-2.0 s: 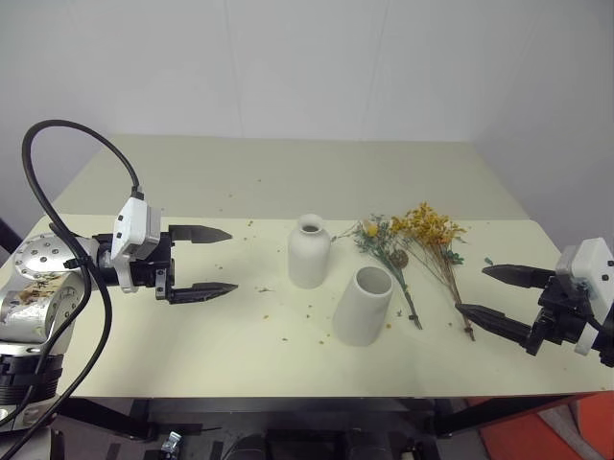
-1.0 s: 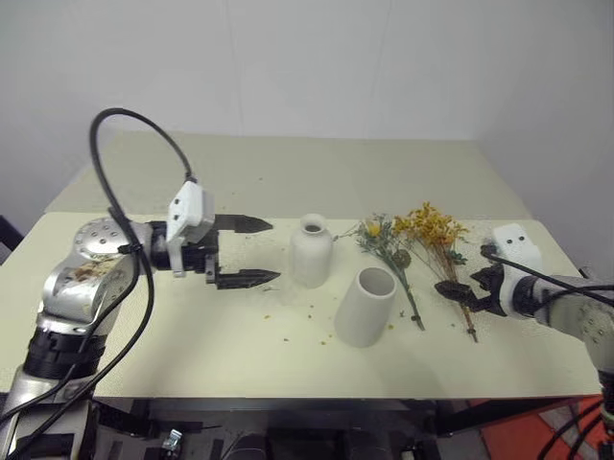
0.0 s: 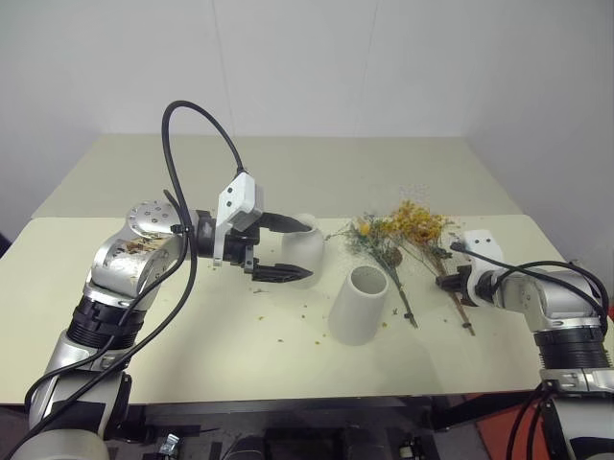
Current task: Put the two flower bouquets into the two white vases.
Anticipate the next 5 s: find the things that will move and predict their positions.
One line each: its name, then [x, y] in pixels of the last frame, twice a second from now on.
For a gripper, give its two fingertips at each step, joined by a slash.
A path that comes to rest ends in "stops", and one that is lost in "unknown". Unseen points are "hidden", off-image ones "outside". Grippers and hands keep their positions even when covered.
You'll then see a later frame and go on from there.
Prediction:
yellow flower bouquet: [427, 248] [455, 151] [357, 59] [302, 72] [298, 94] [294, 113] [341, 120] [308, 126] [286, 124] [289, 125] [309, 133]
white wide-mouthed tapered vase: [357, 306] [357, 306] [357, 306] [357, 306] [357, 306] [358, 307] [372, 311] [365, 310] [344, 300] [350, 303] [357, 307]
left gripper: [313, 228]/[314, 273] [288, 217]/[296, 259] [263, 202]/[279, 241] [254, 206]/[272, 244] [254, 207]/[272, 246] [255, 208]/[272, 247] [255, 207]/[272, 246] [260, 205]/[277, 243] stops
right gripper: [445, 278]/[436, 281] [459, 204]/[451, 206] [346, 115]/[339, 114] [295, 138]/[289, 137] [298, 144]/[285, 155] [301, 145]/[280, 170] [329, 175]/[295, 196] [314, 177]/[280, 208] [302, 162]/[269, 199] [303, 166]/[271, 203] [315, 196]/[287, 226]

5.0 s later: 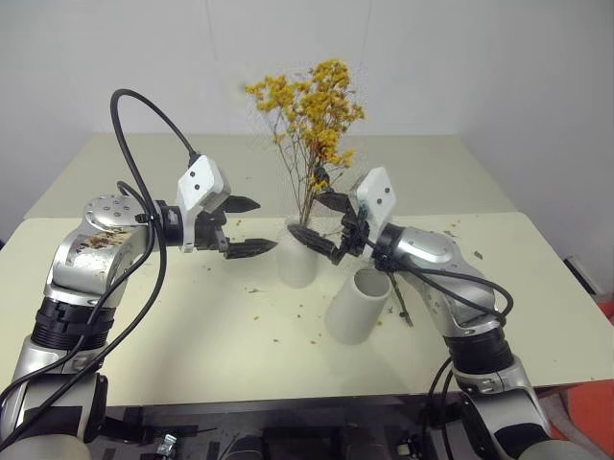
yellow flower bouquet: [309, 133] [309, 149] [309, 166] stops
green bouquet with pinecone: [381, 258] [381, 258] [381, 258] [381, 258] [381, 258] [381, 258] [392, 236] [466, 105] [390, 113] [376, 153] [378, 172]
left gripper: [261, 206]/[277, 243] [259, 209]/[272, 249] [256, 213]/[268, 254] [295, 224]/[296, 273] [316, 227]/[316, 272] [313, 228]/[313, 274] [311, 231]/[313, 276] [310, 232]/[311, 277] [317, 241]/[313, 287] [315, 244]/[310, 290] [317, 246]/[311, 292]
right gripper: [315, 196]/[287, 226] [344, 195]/[318, 227] [373, 193]/[349, 228] [438, 223]/[406, 241] [404, 269]/[381, 279] [386, 269]/[380, 272] [403, 243]/[397, 246] [454, 149]/[448, 149] [378, 174]/[371, 175] [371, 211]/[365, 213] [376, 224]/[364, 238]

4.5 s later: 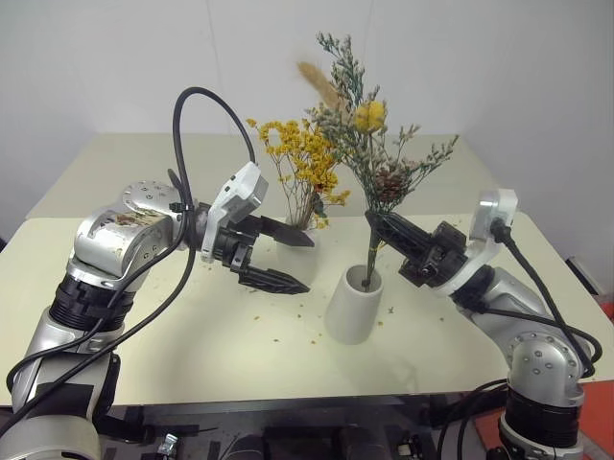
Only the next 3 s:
yellow flower bouquet: [309, 166] [309, 166] [309, 166] [310, 166] [314, 167] [320, 167] [322, 168]
green bouquet with pinecone: [376, 153] [378, 172] [380, 192] [383, 211] [378, 230] [380, 237] [382, 238]
left gripper: [315, 244]/[310, 290] [317, 246]/[311, 292] [320, 248]/[313, 294] [322, 249]/[315, 294] [318, 248]/[312, 292] [290, 249]/[286, 292] [256, 250]/[255, 294]
right gripper: [371, 211]/[365, 213] [376, 224]/[364, 238] [381, 237]/[364, 262] [392, 239]/[370, 268] [414, 237]/[391, 267] [444, 259]/[426, 294] [465, 269]/[450, 308]

